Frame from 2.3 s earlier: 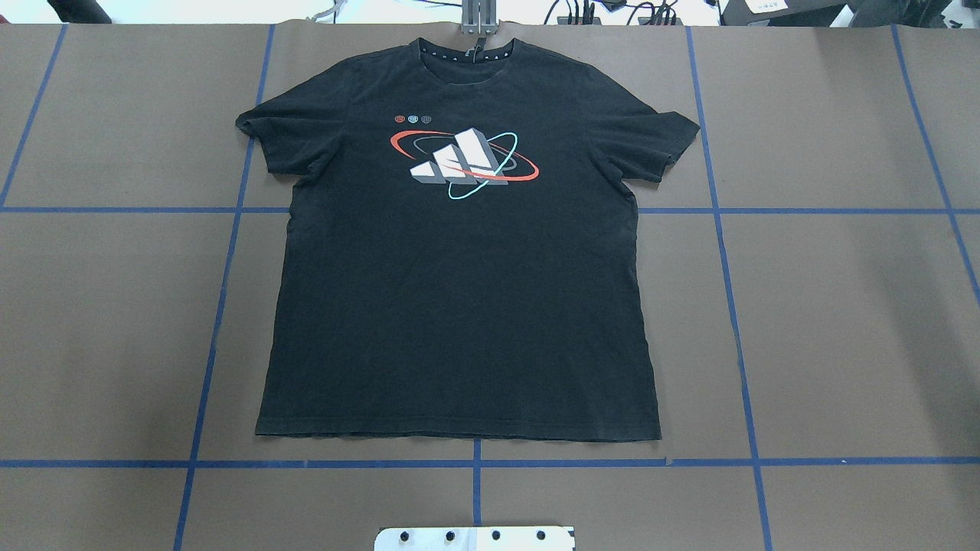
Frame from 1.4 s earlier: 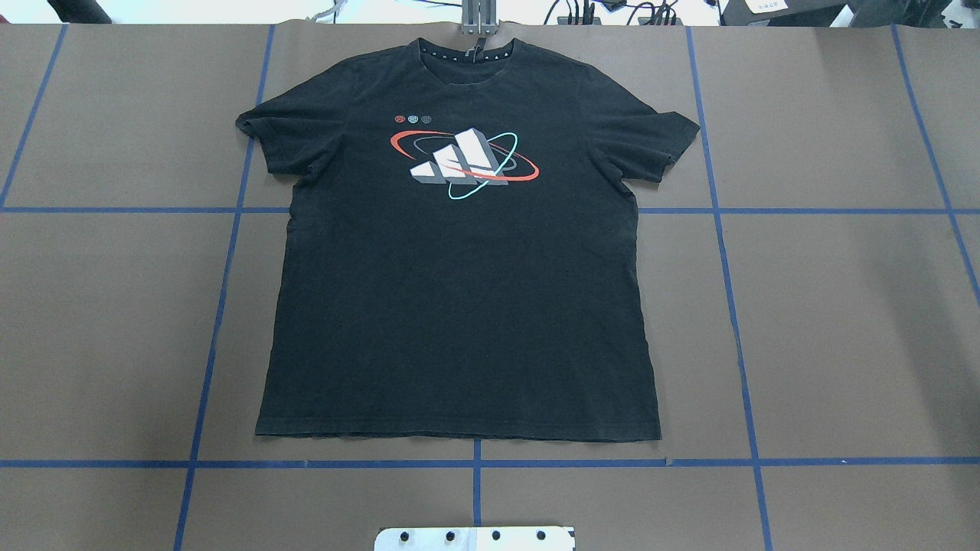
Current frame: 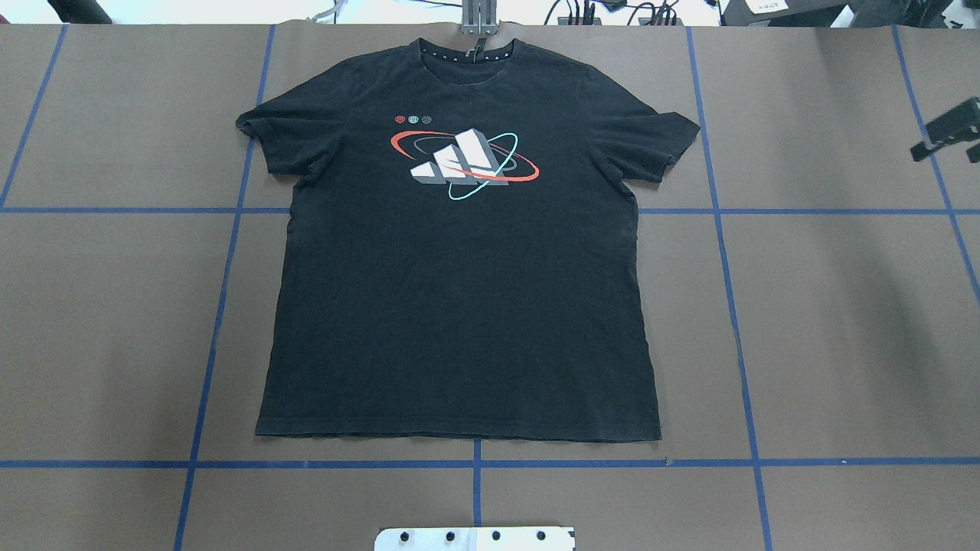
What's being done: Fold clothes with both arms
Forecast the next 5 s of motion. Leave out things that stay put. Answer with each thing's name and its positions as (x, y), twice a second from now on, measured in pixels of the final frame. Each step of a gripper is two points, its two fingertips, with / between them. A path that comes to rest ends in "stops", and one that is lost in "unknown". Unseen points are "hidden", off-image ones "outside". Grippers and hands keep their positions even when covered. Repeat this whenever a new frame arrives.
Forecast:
robot's right gripper: (922, 159)/(974, 159) (811, 126)/(859, 124) (740, 119)/(785, 113) (702, 122)/(744, 114) (685, 120)/(726, 115) (682, 124)/(719, 119) (678, 131)/(710, 127) (688, 128)/(690, 128) (648, 110)/(648, 110) (569, 116)/(570, 117) (546, 119)/(546, 119)

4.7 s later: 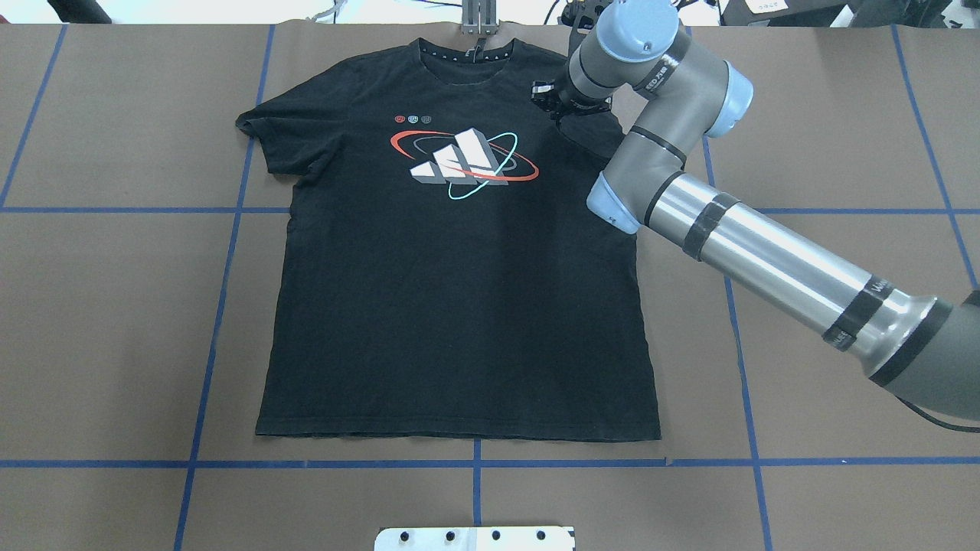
robot's left gripper: outside outside (1, 129)/(47, 149) (136, 102)/(178, 119) (165, 100)/(208, 112) (186, 103)/(224, 105) (216, 116)/(244, 117) (230, 119)/(247, 119) (233, 112)/(251, 113) (238, 119)/(256, 120) (239, 121)/(254, 121)
robot's right gripper: (555, 116)/(556, 116) (540, 124)/(541, 124) (531, 131)/(536, 132) (509, 130)/(554, 139) (529, 143)/(581, 154) (555, 160)/(607, 170) (556, 163)/(608, 173) stops

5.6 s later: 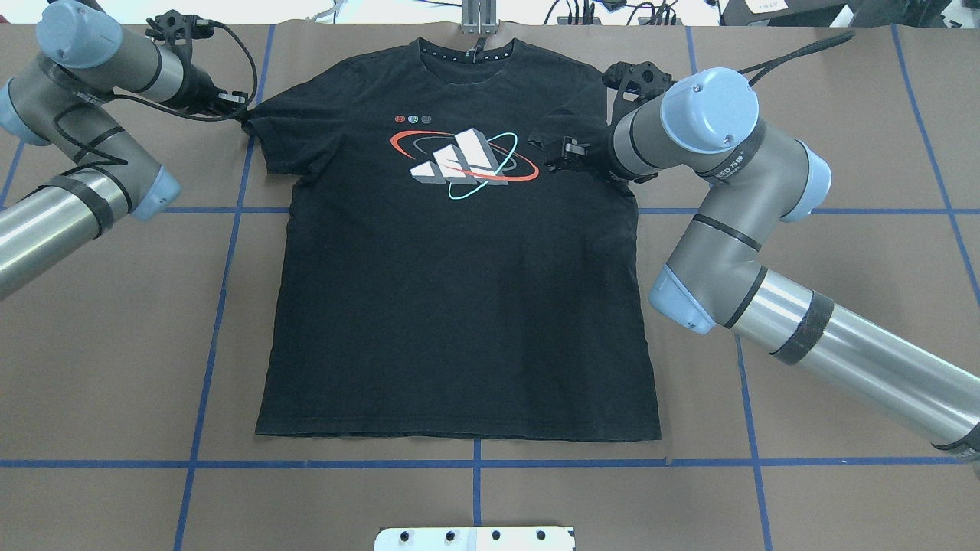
robot's left gripper: (251, 112)/(251, 112) (294, 99)/(295, 99) (360, 105)/(361, 105) (375, 107)/(376, 107) (367, 112)/(397, 102) (344, 150)/(388, 128) (331, 166)/(374, 139) (324, 169)/(367, 141) (323, 169)/(366, 142) stops
robot's right gripper: (554, 167)/(606, 177) (558, 169)/(609, 179) (562, 172)/(613, 182) (564, 173)/(616, 183) (590, 196)/(641, 212) (619, 270)/(665, 303) (638, 353)/(678, 394) (638, 408)/(677, 448) (639, 427)/(673, 460) (643, 431)/(673, 460) (647, 432)/(669, 453)

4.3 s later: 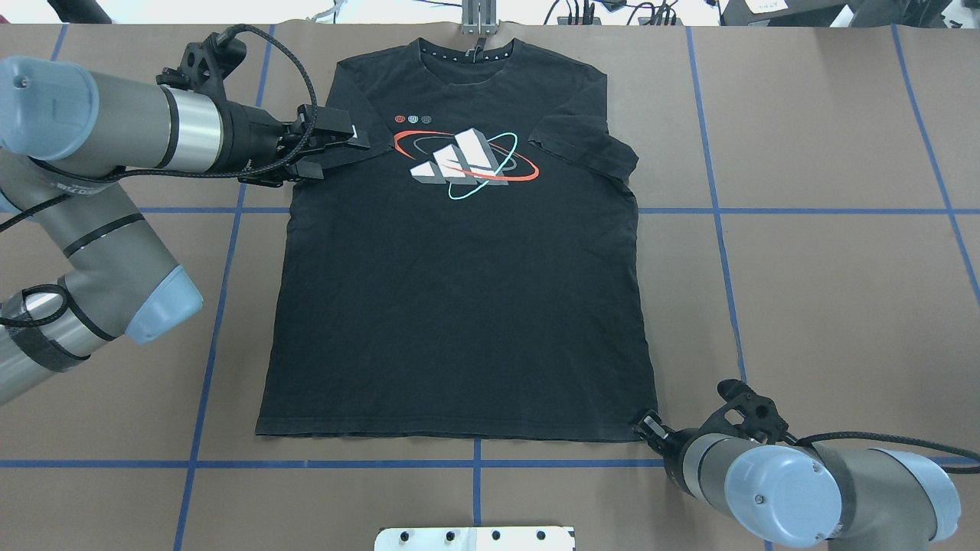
black printed t-shirt: (462, 246) (462, 246) (462, 246) (462, 246) (462, 246) (474, 261) (487, 275) stops
robot's left gripper: (324, 170)/(366, 143) (321, 174)/(364, 147) (318, 178)/(361, 152) (316, 182)/(359, 156) (284, 232)/(326, 207) (257, 353)/(307, 330) (262, 429)/(315, 406) (262, 461)/(311, 440) (269, 475)/(309, 458) (276, 481)/(307, 468) (294, 475)/(296, 475)
robot's right gripper: (641, 430)/(674, 461) (646, 433)/(670, 455) (650, 434)/(662, 445) (653, 432)/(653, 432) (655, 435)/(655, 435) (682, 463)/(682, 463) (697, 481)/(697, 481) (709, 484)/(709, 484) stops

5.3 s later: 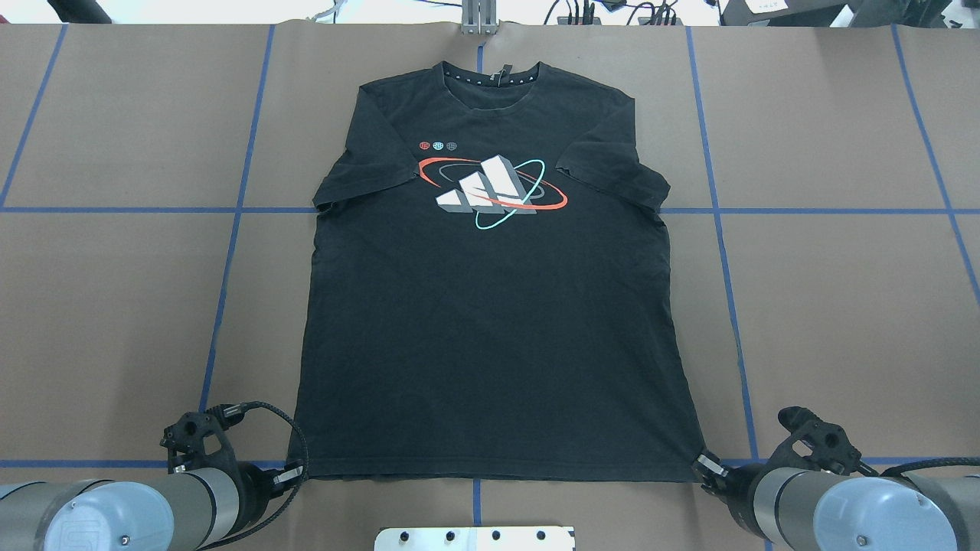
black printed t-shirt: (493, 280) (496, 288) (496, 308) (496, 326) (495, 329) (496, 317) (495, 271) (495, 239) (495, 225) (492, 215) (490, 213)
robot's left gripper: (298, 472)/(298, 472) (297, 482)/(297, 481) (292, 530)/(292, 530) (276, 538)/(277, 538) (274, 531)/(275, 531) (300, 444)/(300, 443) (261, 327)/(261, 326) (268, 232)/(268, 232) (285, 161)/(285, 161) (281, 145)/(281, 145) (295, 131)/(296, 131)
robot's right gripper: (709, 484)/(709, 484) (719, 491)/(719, 491) (727, 524)/(727, 524) (729, 540)/(729, 540) (733, 527)/(733, 527) (756, 433)/(756, 433) (752, 332)/(752, 332) (745, 268)/(745, 268) (729, 204)/(729, 204) (712, 165)/(712, 165) (689, 145)/(689, 145)

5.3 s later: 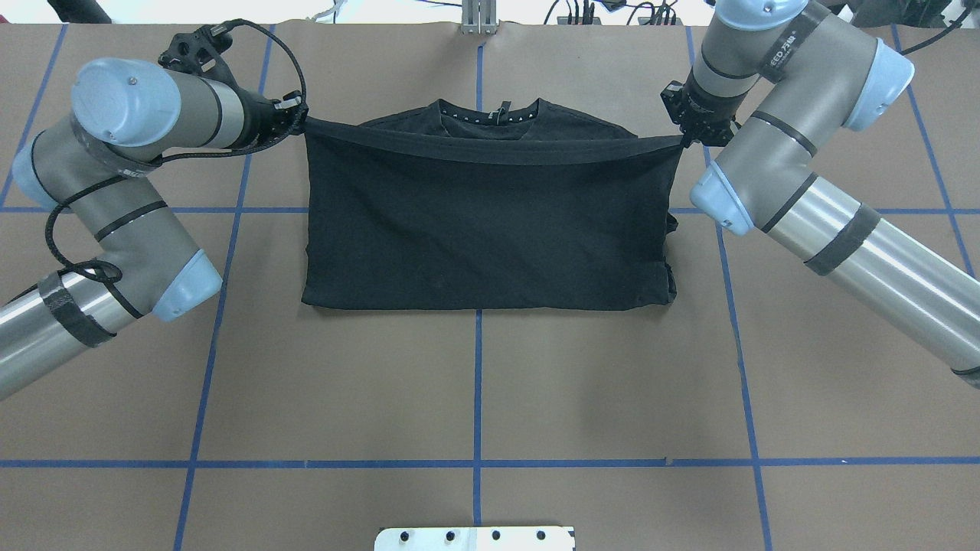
robot's left gripper: (301, 123)/(301, 123) (299, 120)/(300, 119) (290, 119)/(307, 109) (291, 108)/(310, 97) stops
robot's right gripper: (685, 142)/(685, 142) (676, 137)/(677, 138) (657, 119)/(687, 141) (655, 149)/(688, 176) (644, 227)/(677, 258) (640, 257)/(671, 287) (635, 272)/(663, 299) (640, 280)/(660, 300) (645, 284)/(656, 295) (658, 292)/(658, 292) (671, 343)/(671, 343)

